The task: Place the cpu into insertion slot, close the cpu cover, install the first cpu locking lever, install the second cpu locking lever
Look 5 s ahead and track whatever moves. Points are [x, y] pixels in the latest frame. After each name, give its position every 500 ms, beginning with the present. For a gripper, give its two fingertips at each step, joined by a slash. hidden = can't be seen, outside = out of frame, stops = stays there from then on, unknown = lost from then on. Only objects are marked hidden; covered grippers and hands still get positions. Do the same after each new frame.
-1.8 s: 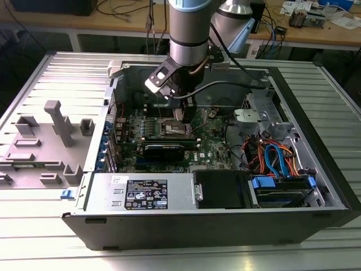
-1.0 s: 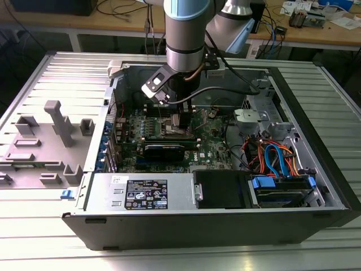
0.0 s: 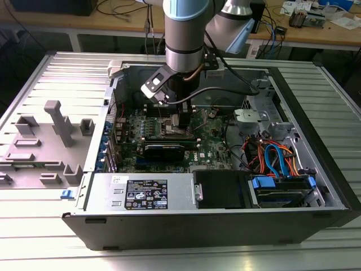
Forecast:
square silver CPU: [180, 120] [178, 122] [177, 123] [176, 124] stops
gripper: [181, 128]/[180, 116] [179, 129]/[178, 117] [178, 131]/[177, 119] [177, 132]/[176, 120] stops

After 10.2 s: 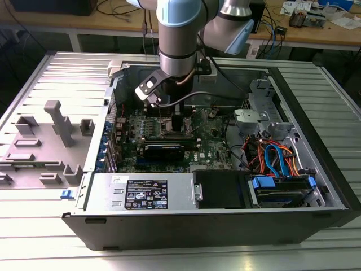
gripper: [176, 130]/[176, 116] [176, 126]/[176, 119] [176, 123]/[176, 122] [176, 122]/[176, 122] [176, 122]/[176, 122] [176, 122]/[176, 122] [176, 121]/[176, 121] [176, 120]/[176, 120] [176, 120]/[176, 120] stops

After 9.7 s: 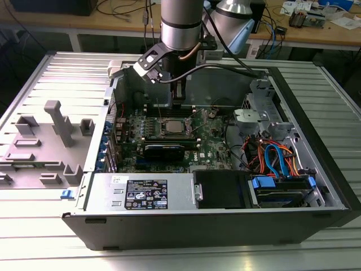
gripper: [176, 109]/[176, 109] [176, 109]/[176, 108] [176, 109]/[176, 108] [180, 109]/[180, 109] [190, 109]/[190, 109] [203, 110]/[203, 110] [210, 111]/[210, 111] [213, 112]/[213, 112] [213, 115]/[213, 115] [211, 117]/[211, 117] [209, 117]/[209, 116]

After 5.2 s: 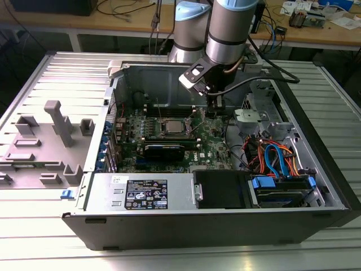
metal CPU cover frame: [195, 120] [193, 119] [191, 119] [190, 118] [189, 118] [189, 118] [188, 118] [185, 118] [179, 123] [175, 126] [175, 126]
gripper: [209, 116]/[209, 116] [206, 115]/[206, 115] [202, 115]/[202, 114] [197, 114]/[197, 114] [196, 114]/[196, 114] [195, 114]/[195, 114] [195, 114]/[195, 114] [194, 114]/[194, 114] [190, 115]/[190, 115] [187, 116]/[187, 116] [184, 116]/[184, 116]

